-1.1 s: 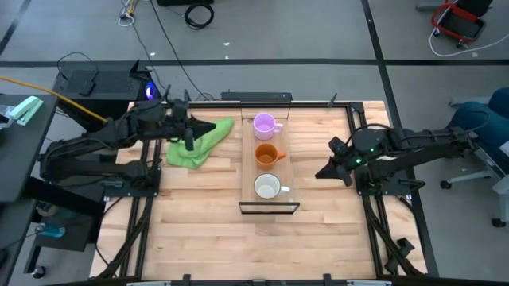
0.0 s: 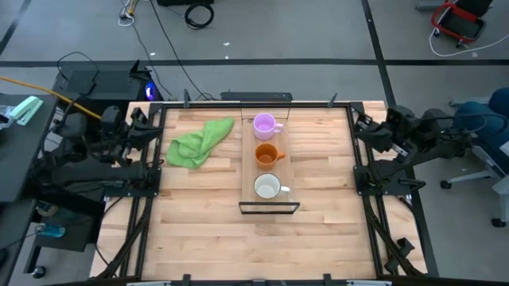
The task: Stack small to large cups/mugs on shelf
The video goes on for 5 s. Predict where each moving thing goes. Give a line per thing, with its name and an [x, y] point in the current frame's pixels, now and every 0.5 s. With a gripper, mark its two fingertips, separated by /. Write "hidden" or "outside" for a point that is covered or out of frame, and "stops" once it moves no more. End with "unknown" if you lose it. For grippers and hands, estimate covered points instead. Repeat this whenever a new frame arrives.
robot's left gripper: [163, 130]/[163, 130] [155, 130]/[155, 131] [152, 130]/[152, 131] [154, 131]/[153, 131] [154, 131]/[154, 132] [177, 138]/[177, 138] [186, 143]/[186, 143] [191, 146]/[191, 147] [197, 152]/[197, 153] stops
robot's right gripper: [355, 136]/[355, 136] [385, 128]/[384, 127] [400, 124]/[399, 123] [413, 121]/[412, 120] [409, 118]/[408, 117] [374, 137]/[373, 137] [360, 147]/[359, 147] [351, 150]/[351, 150] [326, 167]/[326, 167] [318, 176]/[318, 175] [318, 176]/[318, 175]

